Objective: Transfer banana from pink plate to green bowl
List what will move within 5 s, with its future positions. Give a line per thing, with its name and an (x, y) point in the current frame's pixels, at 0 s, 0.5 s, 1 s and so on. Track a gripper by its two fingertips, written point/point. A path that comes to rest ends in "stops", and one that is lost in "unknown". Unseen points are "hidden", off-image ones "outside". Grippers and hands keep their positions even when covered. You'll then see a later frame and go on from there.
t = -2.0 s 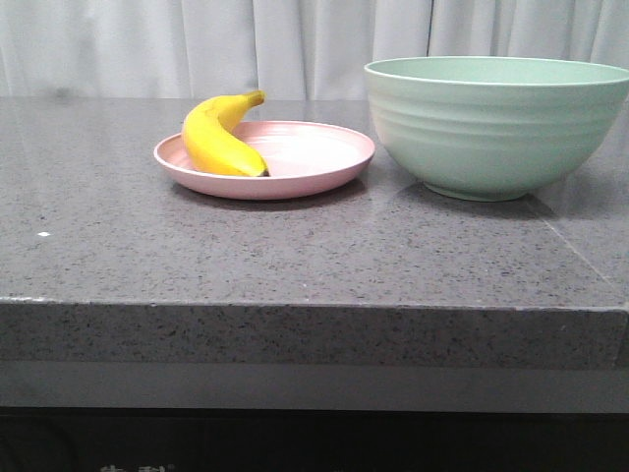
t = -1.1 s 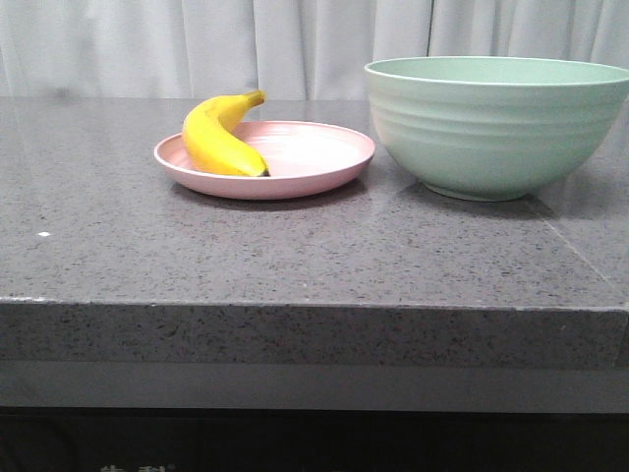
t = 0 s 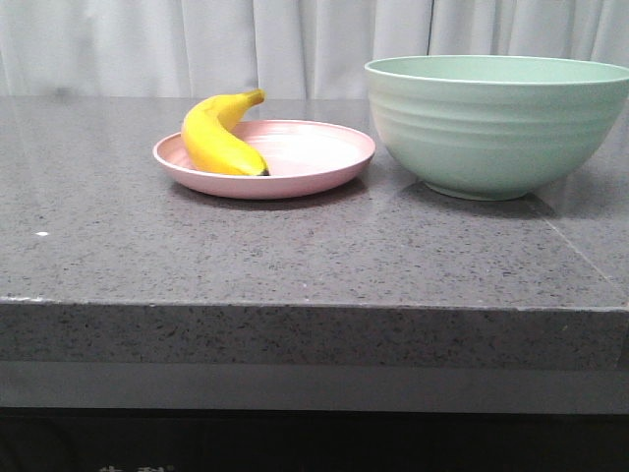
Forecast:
yellow banana: (218, 136) (218, 136) (218, 136) (218, 136) (218, 136) (218, 136) (218, 136) (236, 136) (268, 131) (265, 60) (240, 12)
robot's left gripper: outside outside outside outside outside (169, 98)/(237, 86) (178, 146)/(244, 137) (189, 167)/(245, 161) (206, 162)/(238, 158) (203, 82)/(234, 78) outside

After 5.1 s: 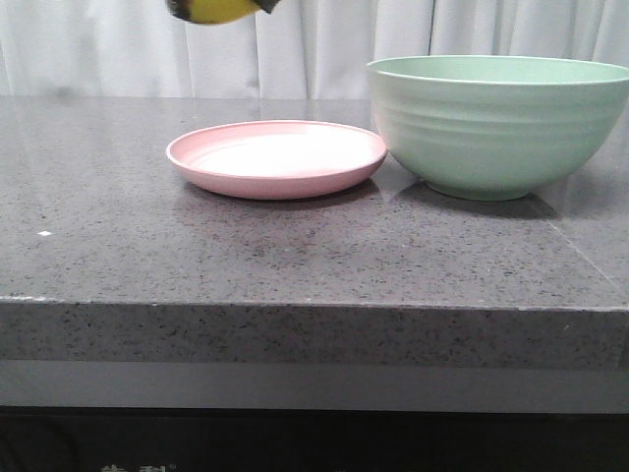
yellow banana: (236, 3) (226, 4) (224, 4) (224, 4) (261, 12) (309, 22) (356, 32) (413, 26) (472, 15) (500, 39) (528, 55)

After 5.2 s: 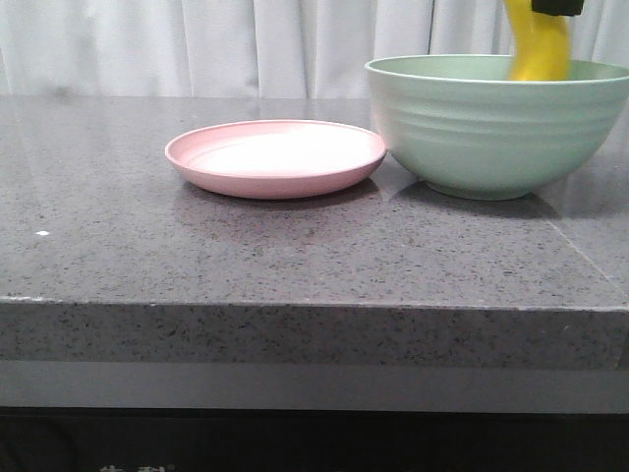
yellow banana: (539, 61) (553, 75) stops

